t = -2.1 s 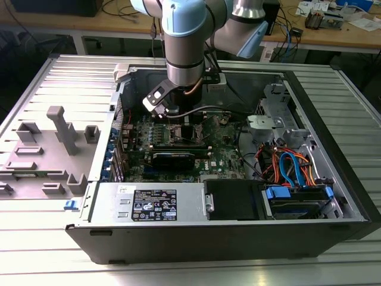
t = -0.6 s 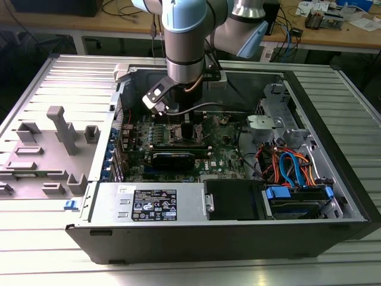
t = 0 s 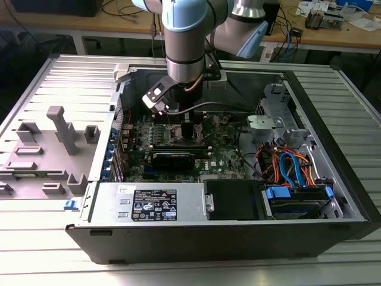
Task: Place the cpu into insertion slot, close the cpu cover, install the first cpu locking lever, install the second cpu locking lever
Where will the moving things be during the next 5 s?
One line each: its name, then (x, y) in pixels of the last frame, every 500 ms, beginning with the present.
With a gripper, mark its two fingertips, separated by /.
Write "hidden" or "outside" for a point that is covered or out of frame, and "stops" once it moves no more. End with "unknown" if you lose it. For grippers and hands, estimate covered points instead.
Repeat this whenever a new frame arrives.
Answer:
gripper: (187, 139)/(186, 125) (187, 138)/(186, 127) (187, 138)/(186, 127) (187, 138)/(186, 128) (186, 134)/(186, 131) (186, 135)/(186, 133) (186, 135)/(186, 133) (187, 132)/(186, 130) stops

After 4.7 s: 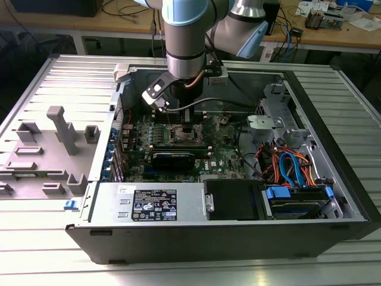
gripper: (187, 132)/(187, 130) (187, 130)/(187, 128) (188, 128)/(187, 126) (188, 127)/(188, 125) (188, 124)/(188, 122) (189, 124)/(189, 122) (190, 121)/(190, 119) (190, 118)/(190, 116) stops

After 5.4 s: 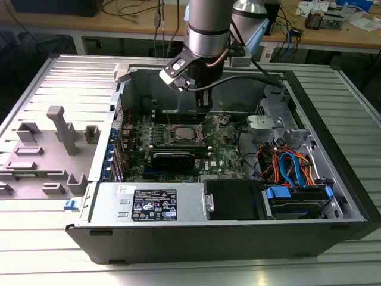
gripper: (200, 118)/(200, 116) (205, 119)/(205, 117) (205, 119)/(205, 117) (205, 119)/(205, 117) (206, 119)/(205, 117) (214, 119)/(214, 117) (220, 120)/(220, 118) (226, 120)/(225, 118) (227, 121)/(227, 119) (226, 124)/(225, 122) (226, 124)/(225, 122)

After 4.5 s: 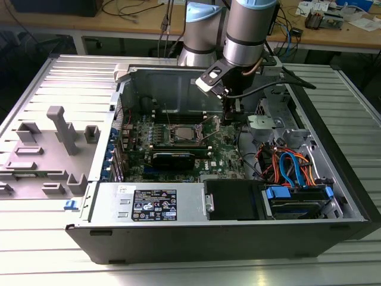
gripper: (226, 124)/(225, 122) (226, 124)/(225, 122) (226, 124)/(225, 122) (226, 125)/(225, 123) (222, 125)/(222, 123) (221, 125)/(221, 123) (220, 125)/(220, 123) (218, 125)/(218, 123) (217, 125)/(216, 123) stops

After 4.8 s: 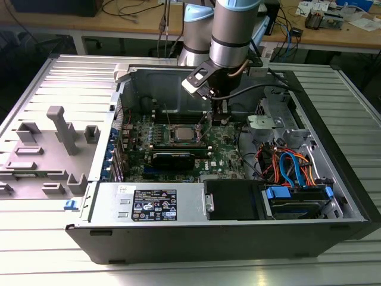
gripper: (215, 125)/(215, 123) (213, 125)/(213, 123) (212, 125)/(211, 123) (211, 125)/(211, 123) (211, 125)/(211, 123) (210, 125)/(210, 123) (208, 125)/(208, 123) (206, 125)/(206, 123) stops

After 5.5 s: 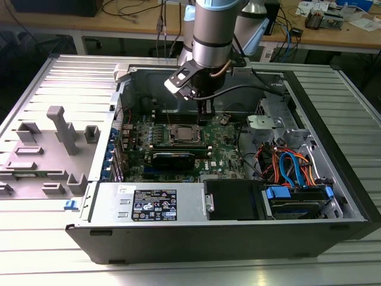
metal cpu locking lever: (198, 127) (196, 127) (195, 127) (195, 128) (194, 128) (193, 129) (192, 129) (190, 130) (188, 132) stops
gripper: (202, 125)/(201, 123) (198, 127)/(198, 125) (197, 127)/(196, 125) (197, 128)/(196, 126) (197, 128)/(196, 126) (195, 128)/(195, 126) (190, 128)/(190, 126) (184, 130)/(184, 128) (180, 131)/(180, 129) (179, 131)/(179, 129) (178, 133)/(177, 131)

